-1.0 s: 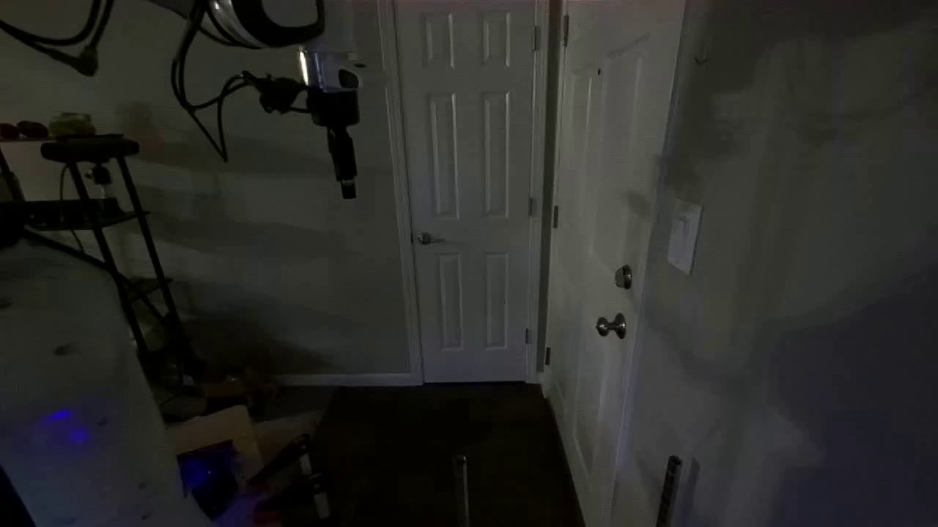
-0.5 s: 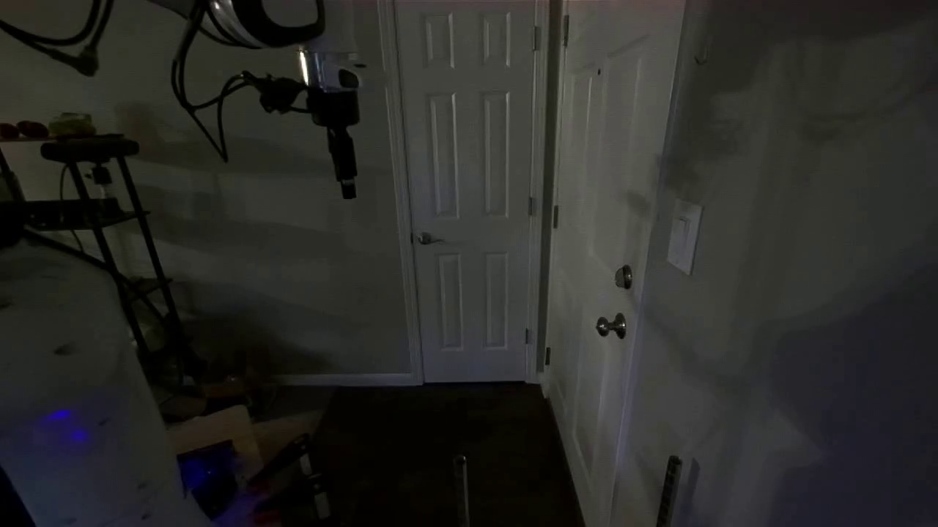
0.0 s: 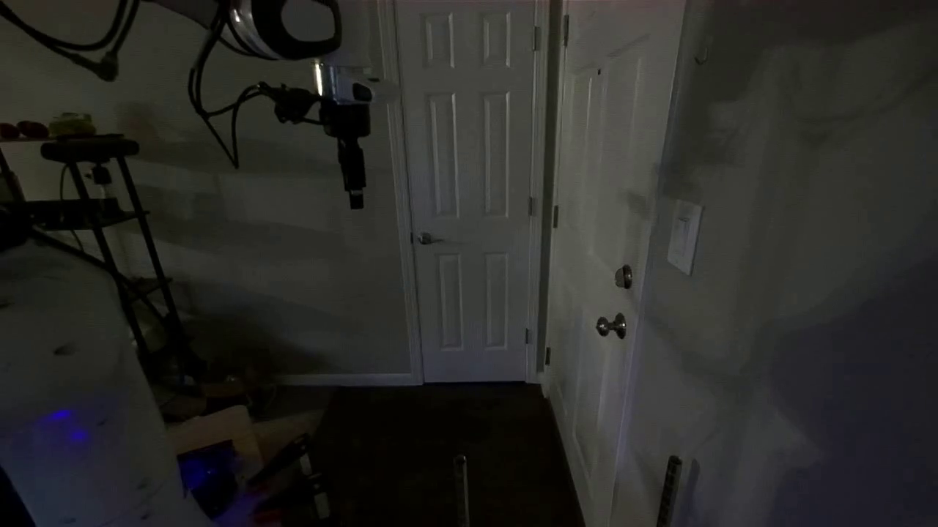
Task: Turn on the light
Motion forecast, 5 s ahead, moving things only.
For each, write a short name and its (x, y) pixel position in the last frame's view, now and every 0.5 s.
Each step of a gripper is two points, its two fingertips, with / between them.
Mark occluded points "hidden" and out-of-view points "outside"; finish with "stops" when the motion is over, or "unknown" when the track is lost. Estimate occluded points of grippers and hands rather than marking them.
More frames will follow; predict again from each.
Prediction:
gripper: (357, 208)/(352, 192) (389, 226)/(385, 217) (439, 234)/(438, 233) (490, 240)/(489, 239) (544, 240)/(543, 239) (582, 238)/(581, 237) (606, 240)/(605, 239) (622, 229)/(621, 228) (632, 226)/(631, 226) stops

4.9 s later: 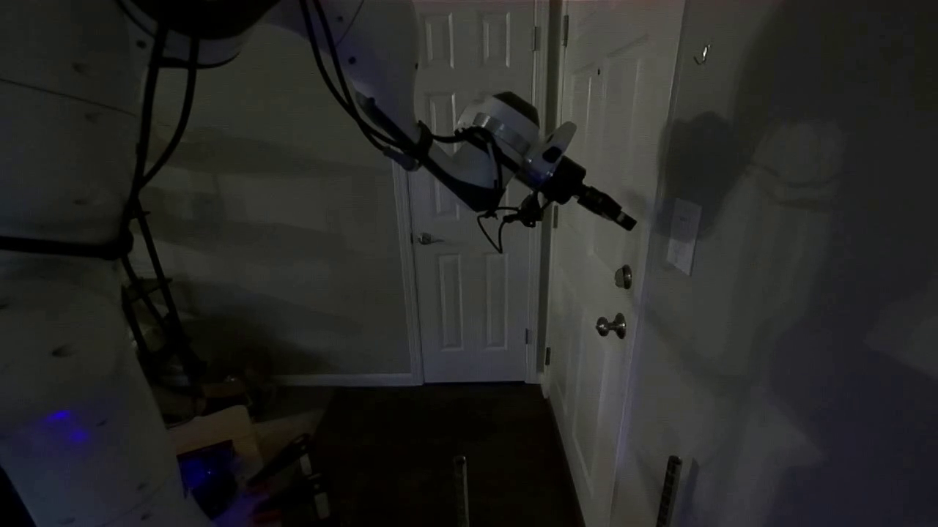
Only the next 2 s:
gripper: (634, 225)/(633, 225) (650, 214)/(650, 214) (667, 220)/(666, 220) (669, 221)/(669, 220) (682, 220)/(681, 220)

